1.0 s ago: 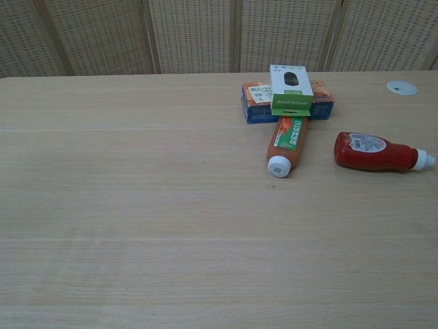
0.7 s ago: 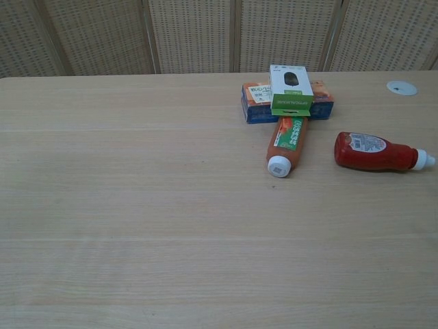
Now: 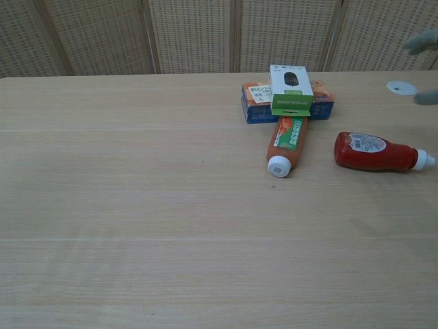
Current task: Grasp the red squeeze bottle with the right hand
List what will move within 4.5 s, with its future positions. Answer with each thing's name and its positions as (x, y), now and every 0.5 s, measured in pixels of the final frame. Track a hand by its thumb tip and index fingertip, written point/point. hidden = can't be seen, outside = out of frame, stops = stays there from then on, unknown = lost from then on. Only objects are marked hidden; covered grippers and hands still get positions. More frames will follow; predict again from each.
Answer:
red squeeze bottle: (381, 153) (381, 153) (381, 153) (381, 153) (381, 153) (382, 155) (385, 152) (390, 118) hidden hidden
five-fingered robot hand: (415, 99)/(403, 47) (357, 139)/(352, 97) (355, 154)/(356, 114) (364, 167)/(358, 114) (369, 169)/(355, 112) (367, 171)/(356, 136) (368, 166)/(360, 131) (373, 131)/(366, 93) outside outside

